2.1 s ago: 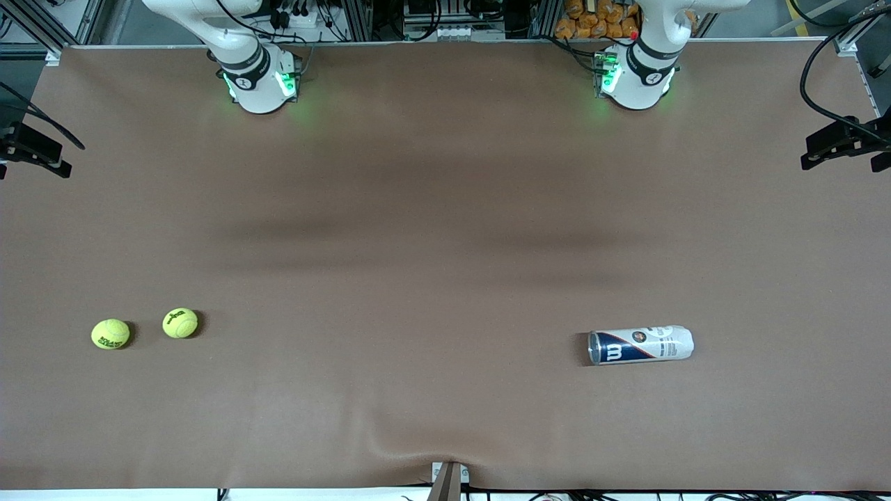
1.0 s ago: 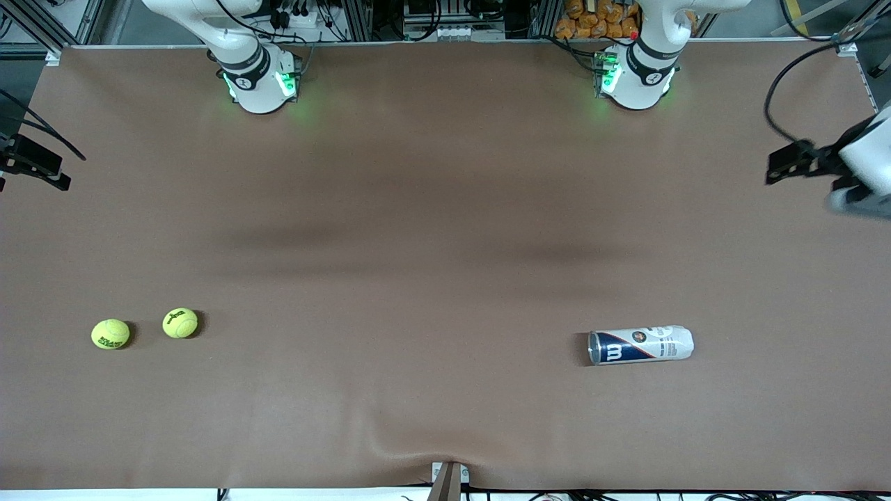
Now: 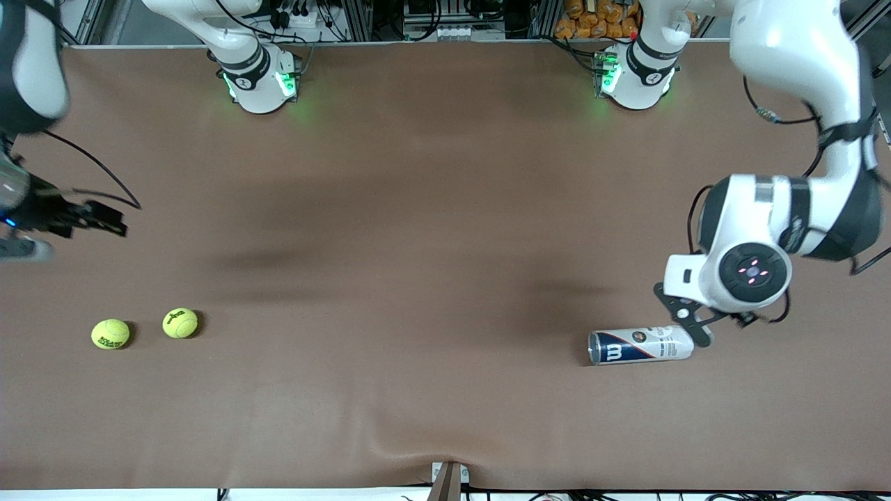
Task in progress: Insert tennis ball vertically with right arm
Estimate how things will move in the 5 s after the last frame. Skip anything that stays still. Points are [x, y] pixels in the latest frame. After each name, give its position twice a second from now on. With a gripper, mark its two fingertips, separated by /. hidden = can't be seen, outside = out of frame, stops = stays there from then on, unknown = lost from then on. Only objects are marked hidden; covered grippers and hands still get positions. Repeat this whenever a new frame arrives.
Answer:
yellow tennis ball: [180, 323] [180, 323] [180, 323] [180, 323] [180, 323] [180, 323] [180, 325] [178, 328] [160, 321] [121, 289] [78, 252]
white and blue tennis ball can: [640, 345] [640, 345] [640, 345] [640, 345] [640, 344] [640, 343] [634, 349] [587, 344] [500, 335] [454, 325] [416, 314]
robot's left gripper: [698, 274]/[731, 311] [666, 305]/[685, 344] [645, 318]/[658, 357] [637, 321]/[646, 359] [636, 321]/[645, 359] [637, 329]/[643, 355] [633, 337]/[639, 363] [585, 331]/[595, 357] [490, 320]/[505, 346] [440, 326]/[459, 351] [394, 317]/[414, 339]
robot's right gripper: [73, 233]/[123, 231] [126, 279]/[168, 278] [151, 301]/[190, 301] [158, 309]/[196, 308] [162, 314]/[199, 313] [163, 320]/[200, 320] [165, 322]/[202, 322] [168, 328]/[195, 328] [150, 321]/[179, 320] [111, 300]/[142, 297] [77, 254]/[110, 250]

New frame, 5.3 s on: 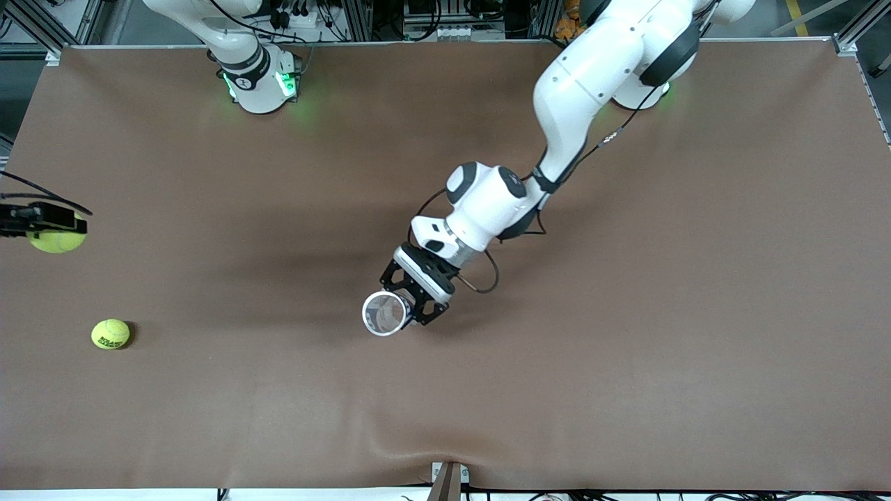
yellow tennis ball: [57, 234] [57, 230] [121, 237] [197, 255] [275, 274] [353, 293] [369, 290] [375, 287] [378, 287] stops
white and blue tennis ball can: [397, 309] [387, 295] [386, 290] stops
robot's left gripper: [380, 308]/[400, 328] [372, 297]/[392, 315] [374, 292]/[393, 309] stops
robot's right gripper: [50, 233]/[86, 228] [48, 229]/[85, 224] [108, 233]/[144, 233] [208, 245]/[242, 254] [306, 268]/[336, 281] [343, 282]/[370, 297] [359, 276]/[386, 290] [361, 272]/[392, 288] [355, 267]/[392, 287] [343, 260]/[381, 280] [332, 258]/[372, 275]

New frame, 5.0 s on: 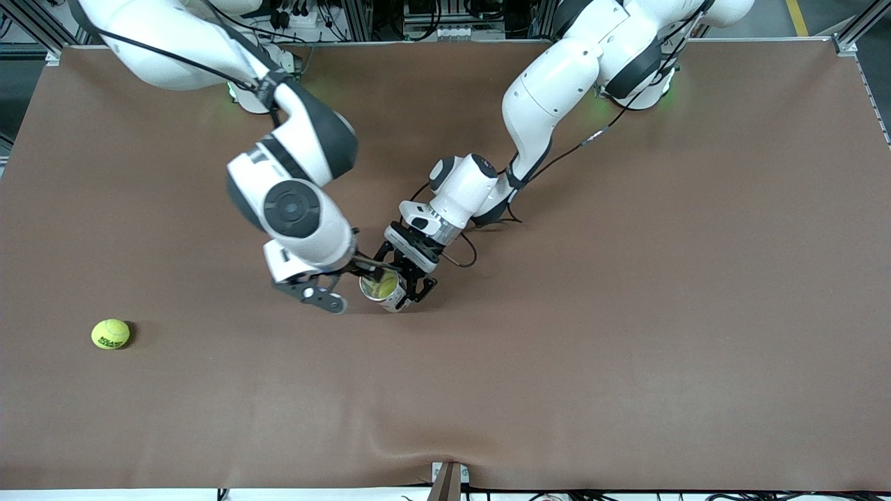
robot's right gripper: [328, 258]/[368, 274] [216, 274]/[265, 281] [100, 290]/[148, 287] [47, 312]/[96, 304] [48, 341]/[96, 331] [76, 347]/[118, 336] [89, 344]/[128, 333] [83, 339]/[123, 330] [91, 335]/[128, 328] [104, 331]/[130, 327] [97, 329]/[124, 323]

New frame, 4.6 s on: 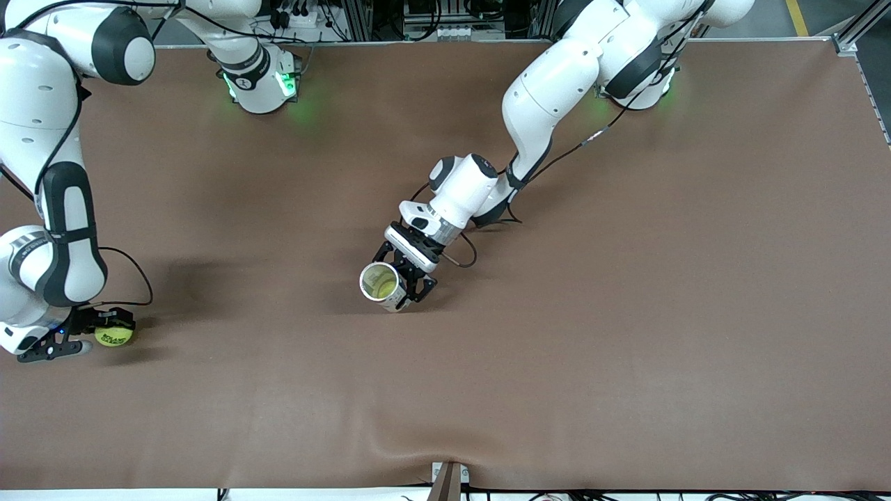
yellow tennis ball: [114, 331] [100, 329] [135, 312] [183, 293] [272, 276] [342, 272] [369, 278] [375, 282] [380, 282] stops
robot's right gripper: [105, 330]/[131, 325] [94, 330]/[121, 323] [107, 308]/[135, 303] [181, 285]/[211, 287] [267, 261]/[296, 272] [338, 258]/[363, 274] [363, 261]/[386, 278] [366, 264]/[392, 282] [363, 265]/[395, 290] [317, 261]/[355, 283] [218, 245]/[269, 257]

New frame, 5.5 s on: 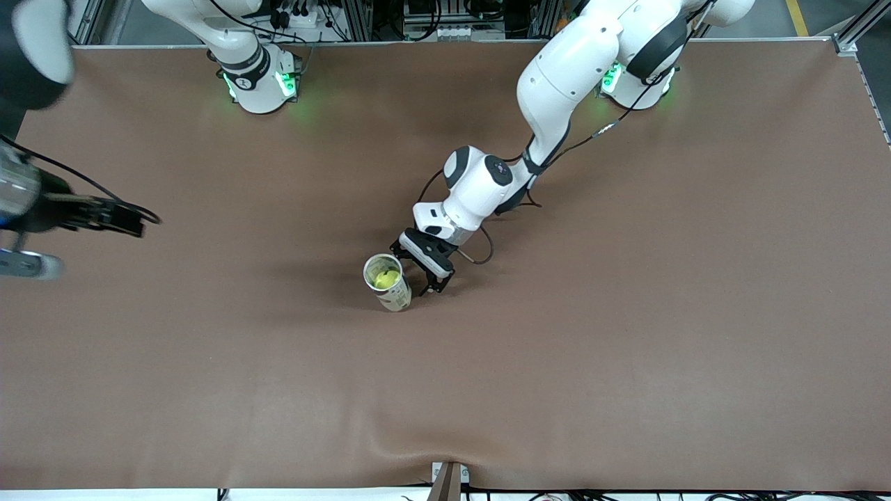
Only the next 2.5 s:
robot's left gripper: [391, 269]/[418, 294] [427, 261]/[456, 288] [518, 253]/[553, 279] [654, 272]/[700, 289] [735, 235]/[792, 243] [777, 201]/[837, 198]
robot's right gripper: [86, 226]/[144, 232] [55, 195]/[117, 199] [48, 201]/[110, 205] [63, 197]/[122, 201] stops

